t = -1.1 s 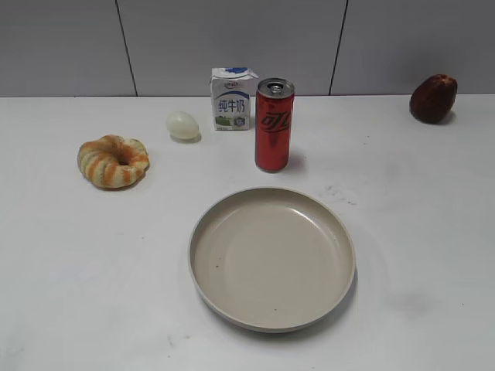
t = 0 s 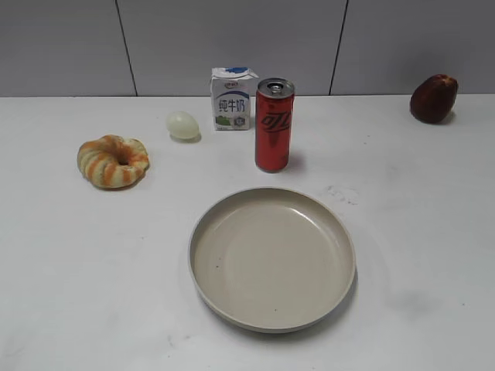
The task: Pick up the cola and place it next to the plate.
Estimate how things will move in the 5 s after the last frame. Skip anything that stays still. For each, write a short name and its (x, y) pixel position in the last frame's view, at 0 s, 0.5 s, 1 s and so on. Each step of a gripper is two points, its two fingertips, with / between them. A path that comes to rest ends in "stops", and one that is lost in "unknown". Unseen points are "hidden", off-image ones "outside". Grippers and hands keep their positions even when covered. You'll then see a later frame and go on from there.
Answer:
red cola can: (274, 124) (274, 124) (274, 124) (274, 124) (274, 124) (273, 125) (264, 119) (183, 40) (88, 76) (113, 194) (150, 226)
black robot gripper: outside outside outside (228, 51)/(234, 36) (294, 92)/(298, 74) (297, 111)/(295, 93) (286, 109)/(282, 92) (222, 21)/(217, 5) outside (136, 185)/(128, 167) (177, 217)/(167, 199)

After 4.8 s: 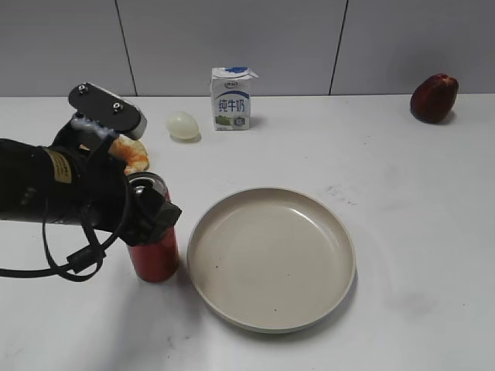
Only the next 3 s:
black robot gripper: (175, 219)/(165, 201) (143, 182)/(137, 164) (93, 130)/(93, 114) (65, 101)/(69, 86) outside outside outside

